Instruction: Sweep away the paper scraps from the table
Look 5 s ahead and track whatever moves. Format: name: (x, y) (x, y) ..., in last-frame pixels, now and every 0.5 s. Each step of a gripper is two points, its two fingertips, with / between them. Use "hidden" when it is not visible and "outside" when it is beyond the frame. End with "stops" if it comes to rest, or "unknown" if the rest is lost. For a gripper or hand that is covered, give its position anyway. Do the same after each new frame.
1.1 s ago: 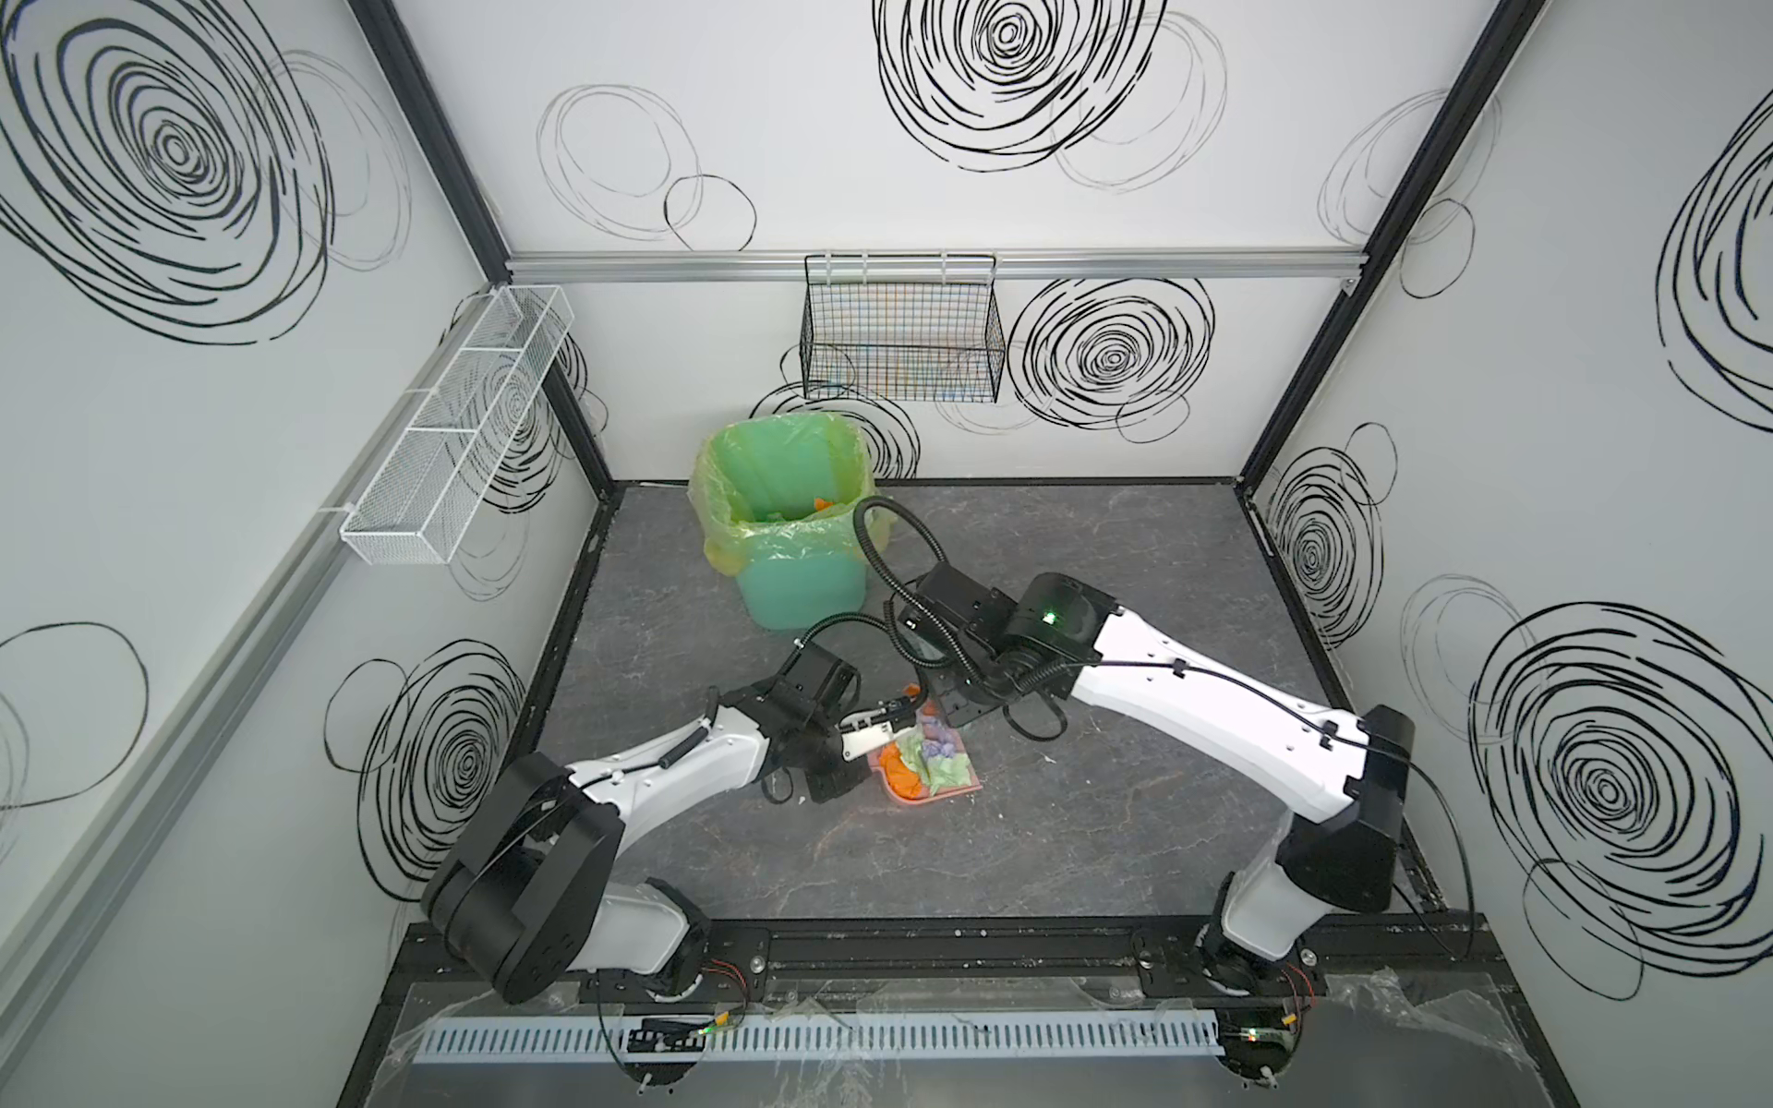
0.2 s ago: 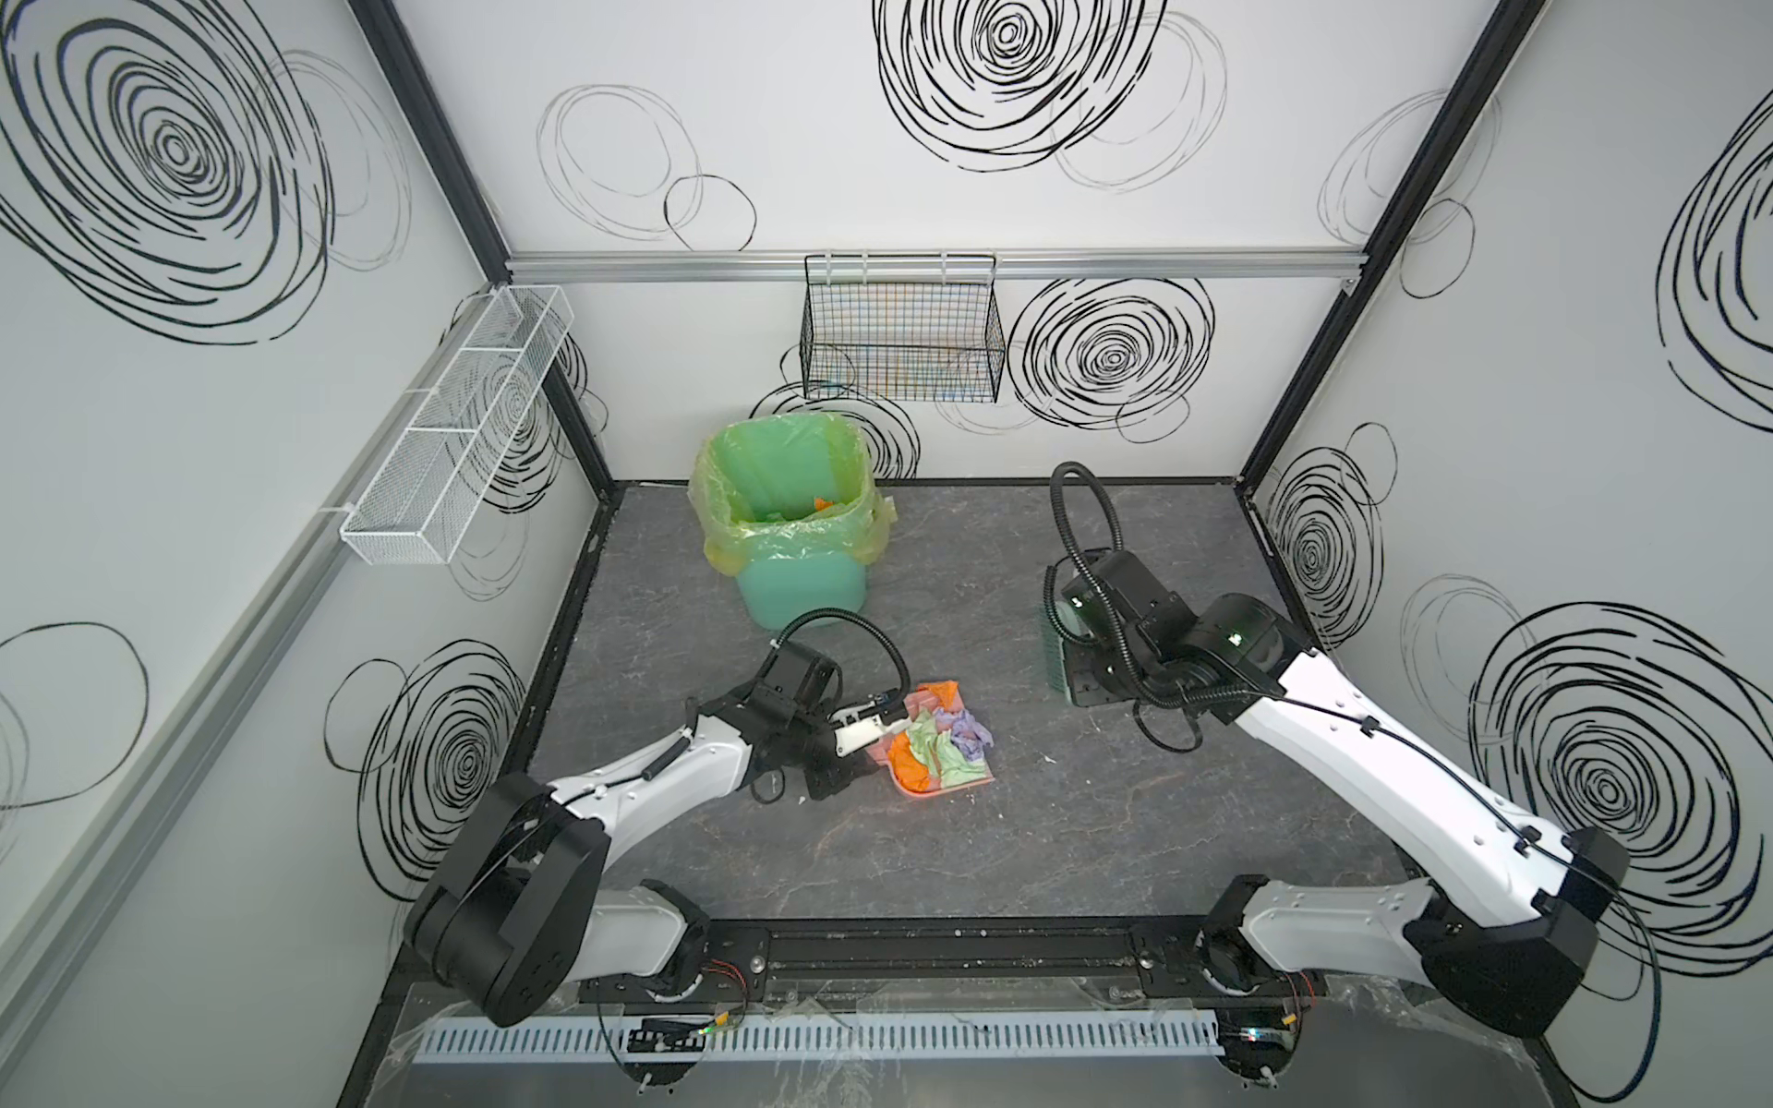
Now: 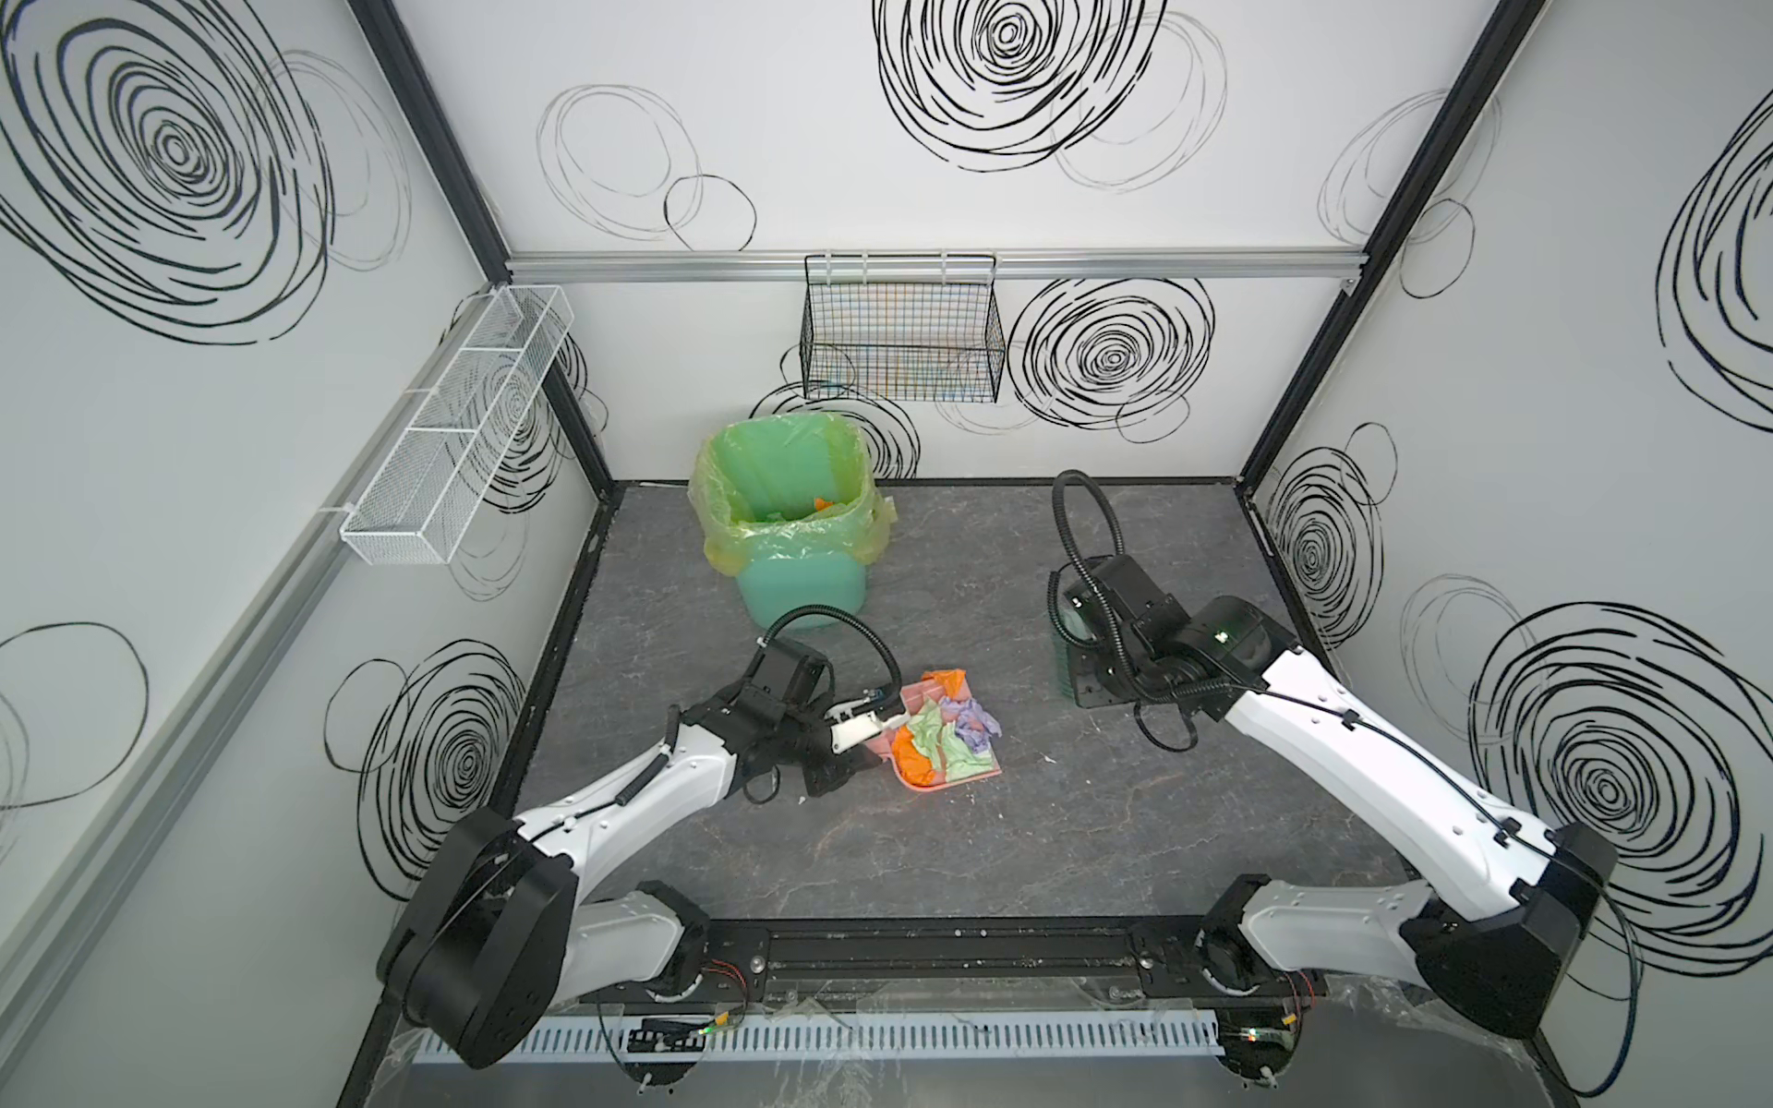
pink dustpan: (934, 734) (931, 679) (889, 612) (836, 544) (776, 479) (755, 466) (756, 468) (751, 463) (731, 446) (804, 512) (885, 702)
teal hand brush: (1078, 659) (1086, 670) (1094, 681) (1094, 686) (1094, 694) (1092, 700) (1091, 704) (1091, 706) (1091, 706) (1123, 627) (1142, 601)
large orange paper scrap: (914, 756) (906, 704) (862, 640) (810, 571) (755, 505) (741, 491) (751, 496) (776, 493) (815, 510) stops
small orange paper scrap: (947, 684) (945, 620) (903, 557) (845, 493) (779, 437) (768, 425) (784, 432) (812, 432) hidden hidden hidden
green paper scrap: (945, 742) (939, 684) (895, 623) (841, 552) (786, 490) (769, 477) (784, 488) (809, 479) hidden hidden hidden
purple paper scrap: (972, 723) (975, 662) (936, 607) (885, 538) (830, 481) (804, 476) (812, 493) hidden hidden hidden hidden
left gripper: (876, 742)/(878, 759) (862, 687)/(864, 704) (820, 626)/(823, 643) (771, 558)/(776, 574) (717, 493)/(722, 510) (702, 473)/(707, 489) (715, 474)/(718, 490) (718, 468)/(718, 485) (704, 454)/(704, 471) (745, 528)/(745, 544) (832, 705)/(833, 722)
right gripper: (1089, 659)/(1091, 676) (1094, 670)/(1097, 687) (1103, 679)/(1105, 695) (1103, 684)/(1105, 700) (1103, 691)/(1105, 708) (1100, 695)/(1103, 712) (1100, 698)/(1103, 715) (1100, 701)/(1103, 717) (1103, 701)/(1105, 717) (1138, 628)/(1136, 643) (1168, 608)/(1160, 622)

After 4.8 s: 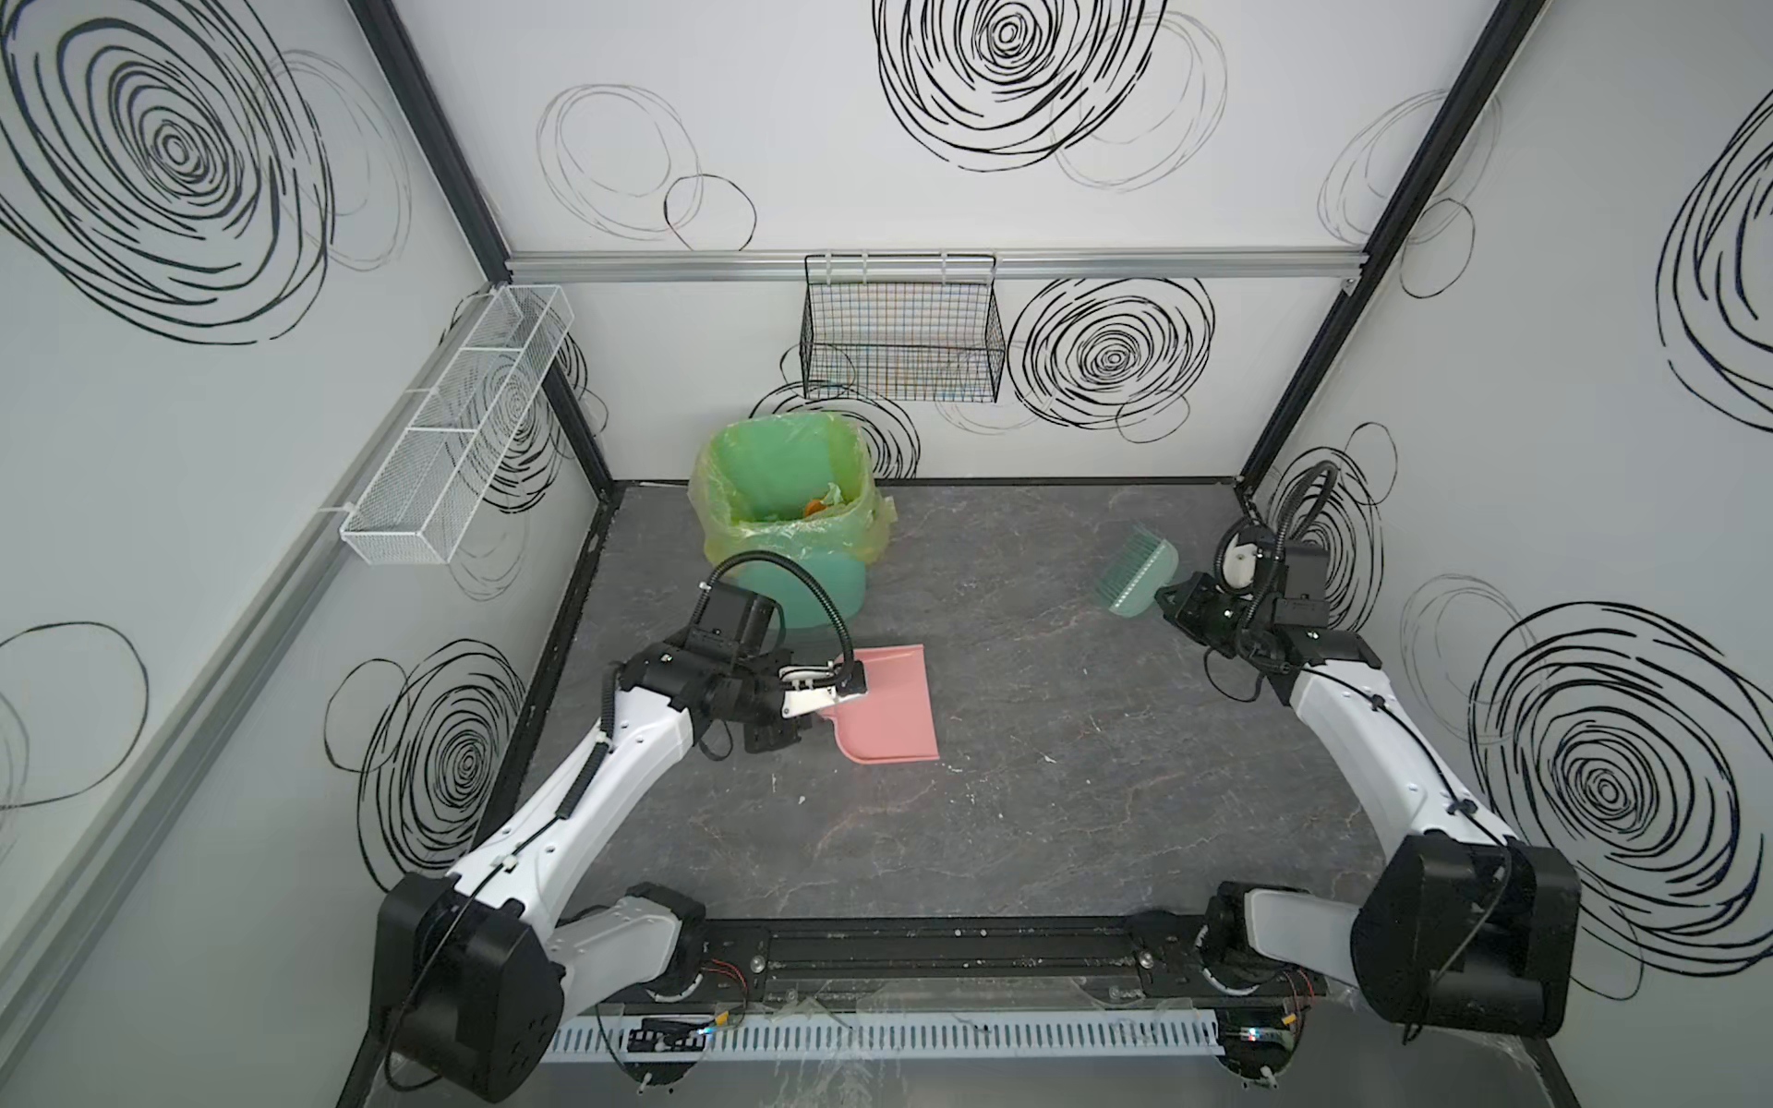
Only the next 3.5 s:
pink dustpan: (876, 704) (900, 701) stops
teal hand brush: (1144, 579) (1139, 634) (1139, 648) stops
left gripper: (820, 706)/(820, 723) (851, 704)/(853, 720) (856, 707)/(858, 724) (849, 701)/(854, 720) (804, 683)/(828, 697) (737, 659)/(787, 659) (718, 645)/(773, 640) (718, 645)/(773, 640)
right gripper: (1169, 587)/(1161, 601) (1166, 640)/(1158, 654) (1166, 668)/(1155, 678) (1175, 674)/(1152, 691) (1196, 643)/(1164, 676) (1205, 640)/(1177, 676) (1198, 646)/(1168, 691) (1175, 626)/(1150, 670)

